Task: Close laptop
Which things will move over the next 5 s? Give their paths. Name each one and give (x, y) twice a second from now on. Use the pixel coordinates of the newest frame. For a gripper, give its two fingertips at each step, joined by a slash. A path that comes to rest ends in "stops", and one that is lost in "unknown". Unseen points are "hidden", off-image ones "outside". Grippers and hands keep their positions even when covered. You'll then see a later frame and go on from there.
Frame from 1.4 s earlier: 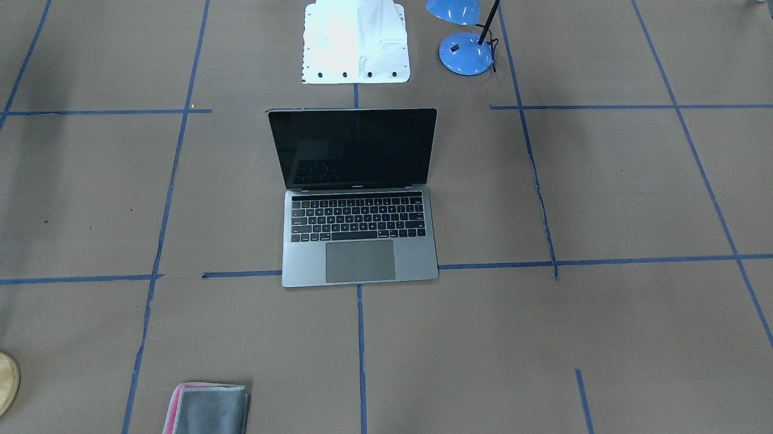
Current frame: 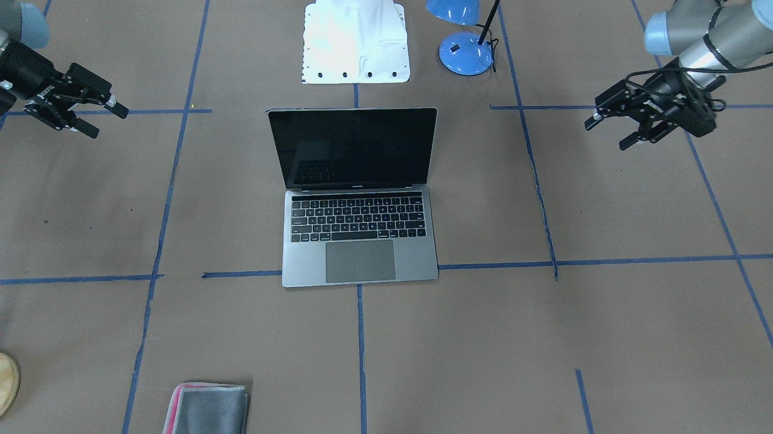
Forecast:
robot's left gripper: (617, 146)/(585, 128) (532, 137)/(503, 118) (472, 123)/(444, 102) (438, 114)/(430, 109) (428, 110)/(428, 110) (423, 110)/(423, 110) (425, 115)/(425, 115) (425, 116)/(425, 116) (427, 119)/(427, 119) (428, 120)/(427, 120) (425, 128)/(425, 128)
robot's right gripper: (129, 116)/(102, 136) (181, 89)/(157, 111) (230, 83)/(209, 102) (259, 84)/(256, 88) (287, 89)/(287, 89) (293, 92)/(293, 92) (296, 101)/(296, 101) (294, 112)/(294, 112) (288, 127)/(288, 127) (287, 133)/(287, 133) (283, 148)/(283, 148)

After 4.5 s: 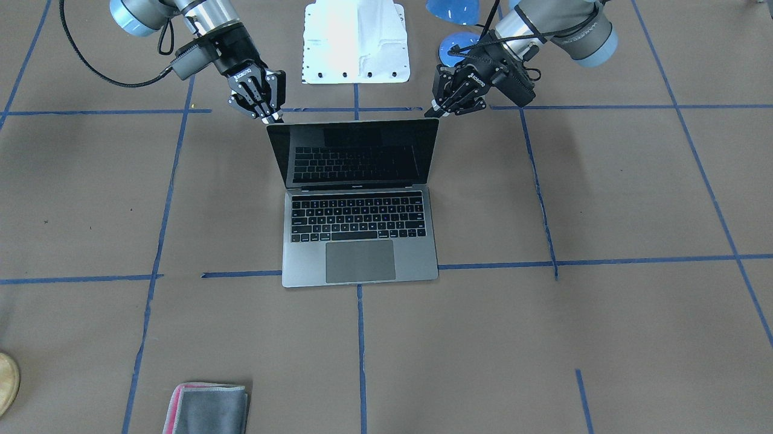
grey laptop: (356, 201) (357, 209) (358, 220) (359, 231) stops
robot's left gripper: (428, 120)/(427, 120) (425, 128)/(425, 127) (420, 145)/(419, 145) (422, 173)/(422, 173) (417, 200)/(417, 200) (416, 230)/(416, 230) (418, 240)/(415, 239) (450, 230)/(418, 230) (500, 186)/(459, 188) (595, 150)/(549, 149) (747, 138)/(696, 131)
robot's right gripper: (287, 133)/(287, 133) (282, 148)/(282, 148) (291, 166)/(291, 166) (287, 187)/(287, 187) (290, 219)/(290, 219) (294, 238)/(294, 238) (295, 240)/(294, 240) (297, 227)/(265, 223) (264, 202)/(218, 200) (156, 180)/(101, 186) (1, 160)/outside

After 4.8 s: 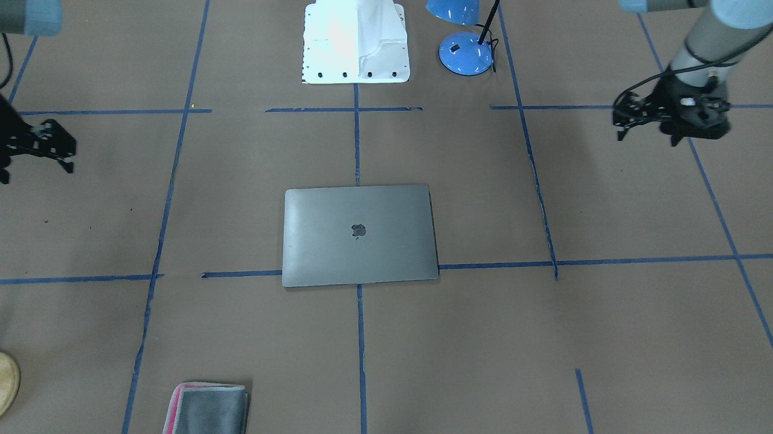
robot's left gripper: (673, 142)/(624, 137) outside/(770, 124) outside stops
robot's right gripper: (67, 171)/(7, 181) outside outside outside outside stops

